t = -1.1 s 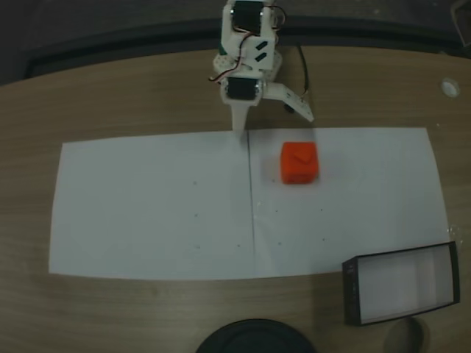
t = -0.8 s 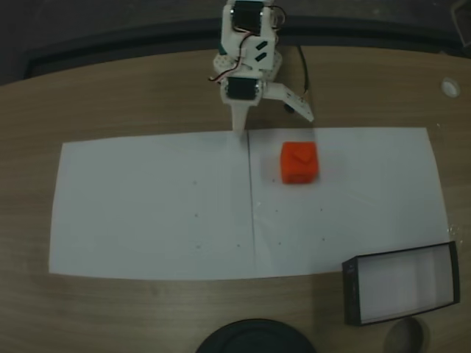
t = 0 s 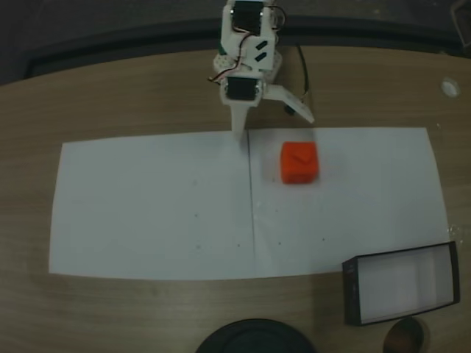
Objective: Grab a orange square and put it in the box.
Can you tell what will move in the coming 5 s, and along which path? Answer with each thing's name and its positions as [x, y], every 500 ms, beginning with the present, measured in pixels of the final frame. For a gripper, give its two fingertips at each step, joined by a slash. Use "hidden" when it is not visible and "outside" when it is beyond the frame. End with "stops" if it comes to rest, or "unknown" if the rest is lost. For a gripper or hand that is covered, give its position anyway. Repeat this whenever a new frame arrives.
orange cube: [299, 163] [299, 163] [299, 163] [299, 163] [299, 163] [296, 165] [291, 167] [318, 191] [379, 245] [412, 270] [411, 262]
gripper: [233, 152]/[233, 152] [238, 143]/[240, 150] [297, 156]/[282, 140] [306, 161]/[293, 130] [317, 163]/[303, 135] [320, 172]/[305, 145] [294, 175]/[281, 145] [307, 196]/[298, 180] [422, 246]/[402, 239] [425, 294]/[411, 286] [432, 272]/[417, 263]

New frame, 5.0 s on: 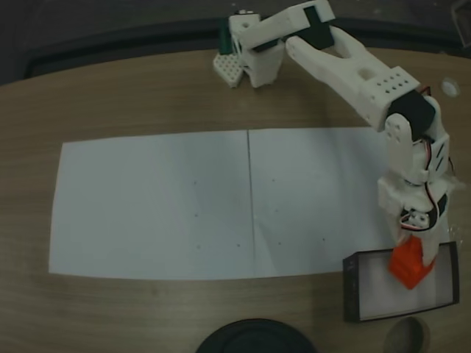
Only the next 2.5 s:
orange cube: [411, 262] [374, 279] stops
gripper: [432, 272]/[417, 263] [422, 273]/[398, 255] [333, 180]/[333, 180] outside outside [230, 87]/[230, 87]

